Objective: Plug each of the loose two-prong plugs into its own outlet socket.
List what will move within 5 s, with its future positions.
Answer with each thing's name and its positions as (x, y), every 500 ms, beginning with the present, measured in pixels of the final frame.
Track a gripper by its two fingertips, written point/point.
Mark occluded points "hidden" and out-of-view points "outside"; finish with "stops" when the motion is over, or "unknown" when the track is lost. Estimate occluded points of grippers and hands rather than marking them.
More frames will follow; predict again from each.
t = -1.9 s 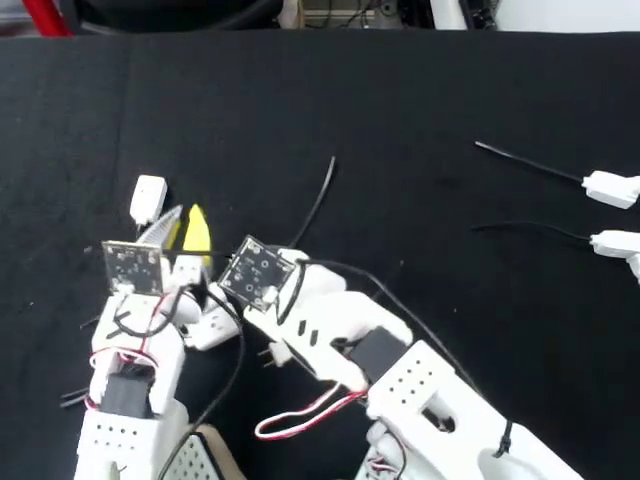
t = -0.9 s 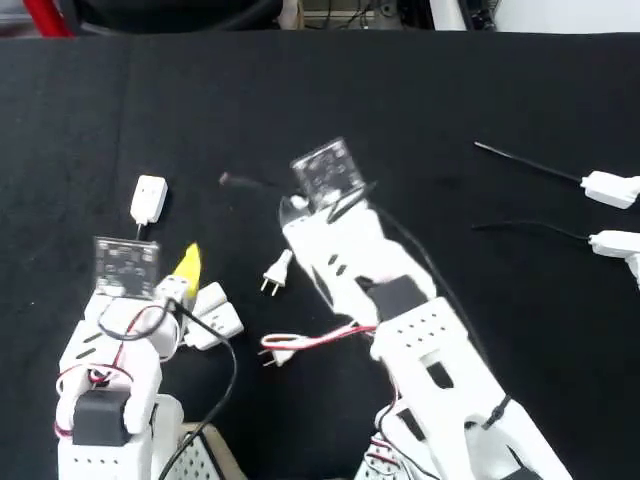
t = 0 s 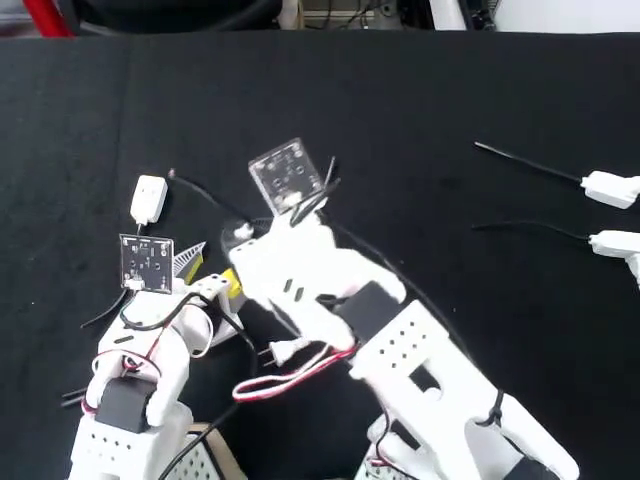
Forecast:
white outlet socket with black cord: (148, 200) (148, 200) (148, 200) (148, 200) (148, 200) (148, 200) (148, 200) (147, 196) (158, 203) (189, 231) (213, 254)
white two-prong plug with black cord: (251, 236) (240, 239) (235, 239) (238, 235) hidden hidden hidden hidden hidden hidden hidden
left gripper: (206, 242)/(246, 260) (191, 241)/(233, 254) (176, 242)/(223, 246) (132, 249)/(184, 244) (87, 241)/(138, 238) (104, 198)/(153, 203) (131, 207)/(178, 214) (132, 199)/(171, 208) (145, 202)/(175, 213) (178, 228)/(203, 247) (205, 247)/(226, 273)
right gripper: (228, 235)/(249, 220) (220, 241)/(238, 226) (219, 244)/(235, 228) (272, 231)/(289, 218) (348, 211)/(365, 203) (362, 208)/(380, 201) stops

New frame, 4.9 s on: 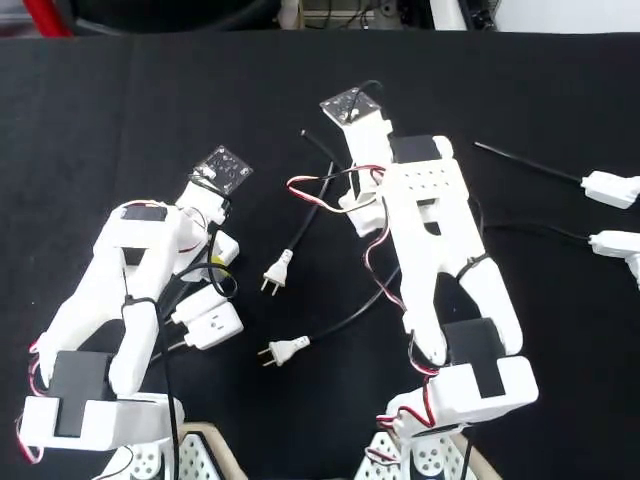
white outlet socket with black cord: (214, 254) (211, 253) (207, 252) (205, 252) hidden (204, 267) (210, 267) (220, 267) (230, 267) (214, 261) (211, 257)
left gripper: (205, 248)/(226, 274) (203, 245)/(225, 270) (201, 242)/(224, 266) (203, 247)/(229, 269) (212, 263)/(240, 285) (207, 260)/(232, 283) (208, 253)/(231, 276) (220, 252)/(242, 275) (232, 251)/(253, 274) (208, 240)/(233, 258) (135, 267)/(169, 274)
right gripper: (359, 204)/(377, 197) (361, 202)/(379, 195) (363, 201)/(381, 194) (364, 200)/(382, 193) (364, 200)/(382, 193) (364, 200)/(382, 193) (364, 200)/(382, 193) (364, 200)/(382, 193) (364, 200)/(382, 193) (364, 200)/(382, 193) (326, 214)/(343, 204)

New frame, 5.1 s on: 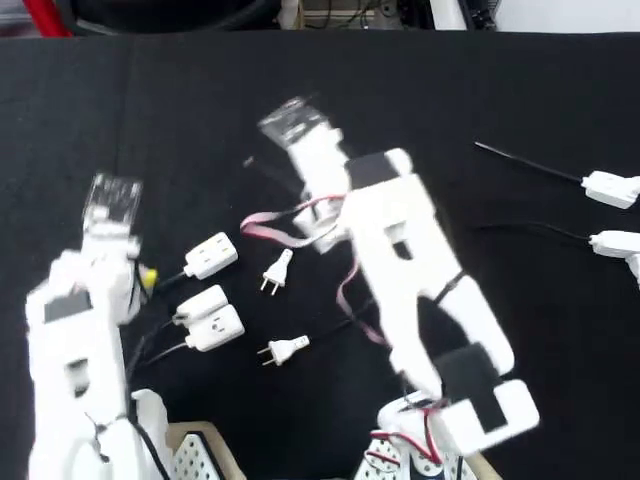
white outlet socket with black cord: (211, 256) (211, 256) (210, 255) (210, 255) (210, 256) (212, 257) (214, 256) (222, 253) (247, 247) (230, 257) (226, 259)
left gripper: (118, 274)/(154, 279) (103, 295)/(138, 302) (96, 305)/(133, 309) stops
right gripper: (316, 217)/(333, 207) (218, 244)/(233, 231) (211, 243)/(226, 230) (212, 244)/(227, 231) (213, 246)/(228, 233) (216, 248)/(231, 235) (219, 248)/(234, 235) (227, 244)/(242, 232) (252, 241)/(268, 230) (236, 231)/(252, 220) (224, 235)/(240, 223)

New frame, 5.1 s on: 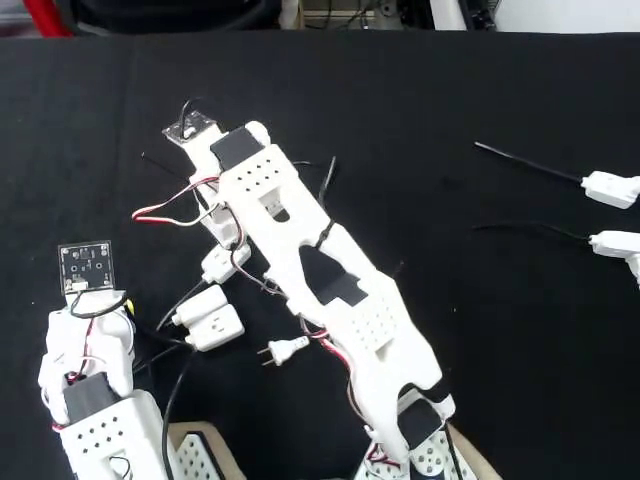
white two-prong plug with black cord: hidden hidden hidden hidden hidden (234, 250) hidden (250, 229) hidden hidden hidden
left gripper: (96, 305)/(133, 308) (84, 280)/(116, 279) (71, 246)/(101, 239) (120, 232)/(144, 230) (155, 228)/(187, 232) (177, 228)/(209, 232) (138, 231)/(164, 227) (61, 266)/(91, 252) (50, 287)/(81, 272) (53, 291)/(84, 277) (53, 291)/(84, 277)
right gripper: (222, 237)/(238, 225) (219, 242)/(235, 229) (213, 257)/(227, 242) (209, 281)/(220, 265) (213, 289)/(223, 272) (221, 271)/(232, 254) (229, 254)/(241, 238) (240, 242)/(253, 226) (242, 243)/(256, 228) (239, 247)/(253, 232) (232, 247)/(246, 232)

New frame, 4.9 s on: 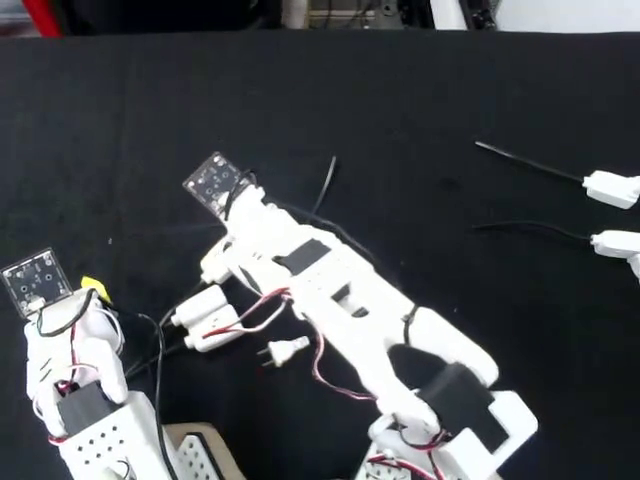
white outlet socket with black cord: (223, 258) (223, 258) (223, 258) (227, 257) (231, 256) (268, 237) (355, 214) (473, 214) (562, 219) hidden (576, 204)
white socket with inserted plug: (620, 246) (620, 246) (620, 246) (620, 246) (620, 246) (620, 246) (620, 246) (620, 246) hidden (623, 263) (623, 263)
right gripper: (234, 247)/(248, 232) (226, 249)/(240, 234) (226, 249)/(240, 234) (233, 247)/(247, 232) (239, 245)/(253, 230) (276, 227)/(291, 213) (366, 208)/(383, 198) (488, 207)/(507, 207) (581, 213)/(598, 220) (574, 188)/(601, 199) (441, 184)/(477, 187)

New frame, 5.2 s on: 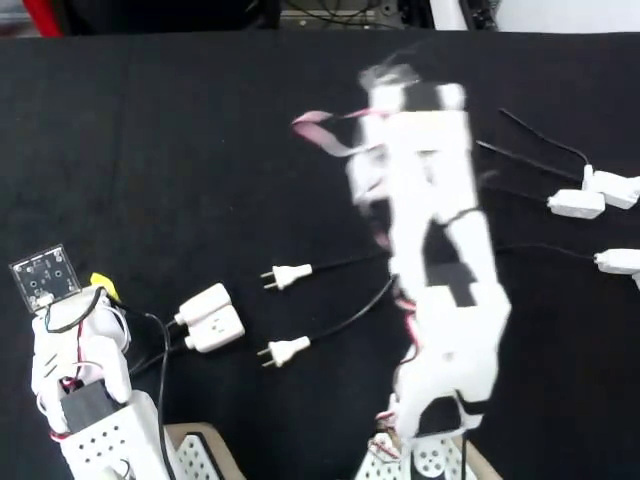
white two-prong plug with black cord: (288, 275) (288, 255) (287, 236) (289, 230) (291, 237) (286, 229) hidden hidden hidden hidden hidden
right gripper: (368, 194)/(404, 190) (335, 213)/(359, 201) (302, 232)/(313, 213) (291, 241)/(296, 220) (294, 246)/(298, 225) (287, 239)/(291, 218) (289, 241)/(297, 223) (291, 243)/(303, 227) (293, 245)/(309, 232) (295, 250)/(311, 237) (297, 256)/(313, 243)

